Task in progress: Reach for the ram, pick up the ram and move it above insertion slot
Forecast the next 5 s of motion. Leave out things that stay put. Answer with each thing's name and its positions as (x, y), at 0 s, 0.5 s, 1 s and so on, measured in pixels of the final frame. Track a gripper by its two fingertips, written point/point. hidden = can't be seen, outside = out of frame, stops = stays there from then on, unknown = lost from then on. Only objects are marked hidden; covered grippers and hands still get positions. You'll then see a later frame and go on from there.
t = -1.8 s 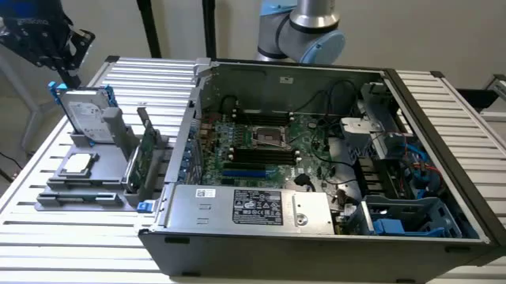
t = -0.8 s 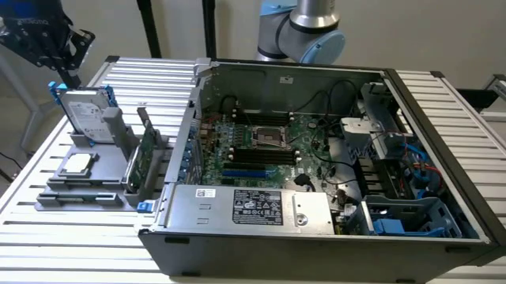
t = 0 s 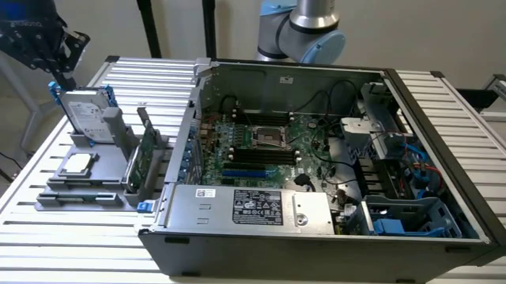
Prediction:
gripper: (74, 84)/(73, 84) (62, 89)/(62, 89) (55, 96)/(55, 96) (51, 101)/(51, 101) stops

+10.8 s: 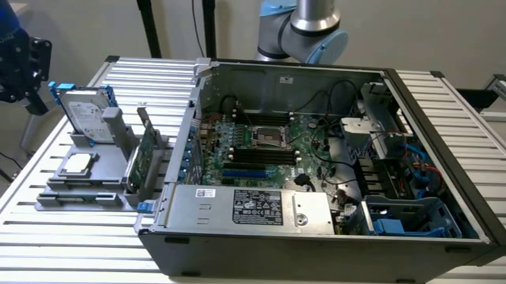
gripper: (44, 107)/(44, 107) (45, 108)/(45, 108) (47, 109)/(47, 109) (49, 109)/(48, 110) (49, 110)/(49, 110) (49, 111)/(48, 111) (50, 108)/(46, 114) (52, 110)/(44, 121) (52, 117)/(44, 129) (52, 125)/(45, 137) (53, 132)/(45, 144)

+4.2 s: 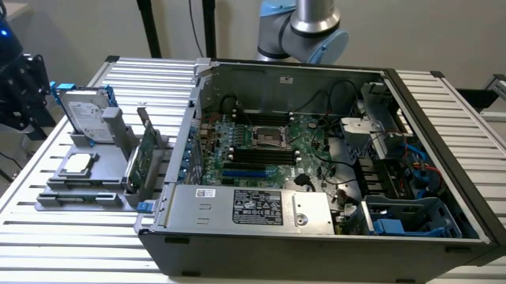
gripper: (52, 120)/(44, 132) (52, 128)/(45, 140) (53, 134)/(45, 147) (55, 139)/(47, 152) (57, 144)/(49, 156) (59, 148)/(52, 161) (61, 152)/(54, 165) (63, 156)/(57, 169) (66, 160)/(59, 173) (68, 164)/(62, 176) (70, 168)/(64, 180)

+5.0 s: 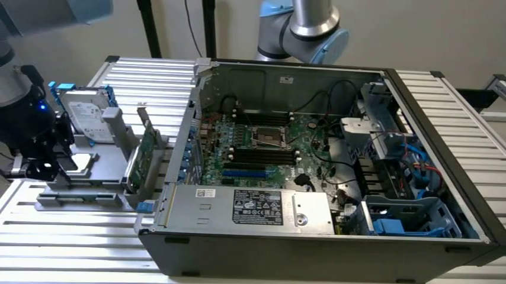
gripper: (70, 168)/(64, 180) (72, 171)/(66, 184) (74, 175)/(68, 187) (76, 178)/(70, 191) (77, 182)/(72, 194) (79, 185)/(73, 198) (80, 189)/(75, 201) (82, 191)/(76, 203) (82, 192)/(77, 204) (80, 196)/(79, 199) (80, 197)/(79, 198)

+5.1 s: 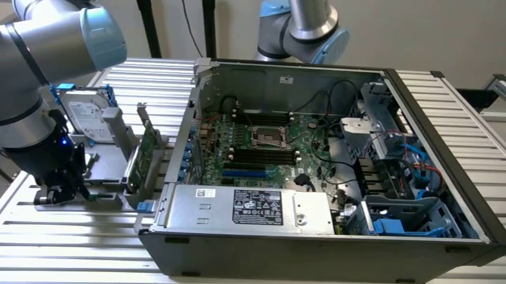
green RAM stick: (78, 198) (75, 196) (73, 193) (70, 186) (67, 179) (65, 172) (63, 165) (67, 155) (72, 146) (77, 136) (81, 130)
gripper: (80, 197)/(79, 198) (79, 196)/(78, 197) (76, 192)/(76, 193) (72, 185)/(72, 187) (69, 177)/(68, 179) (67, 169)/(66, 170) (72, 160)/(71, 161) (78, 150)/(78, 152) (85, 140)/(84, 142) (92, 130)/(91, 131) (101, 120)/(100, 122)

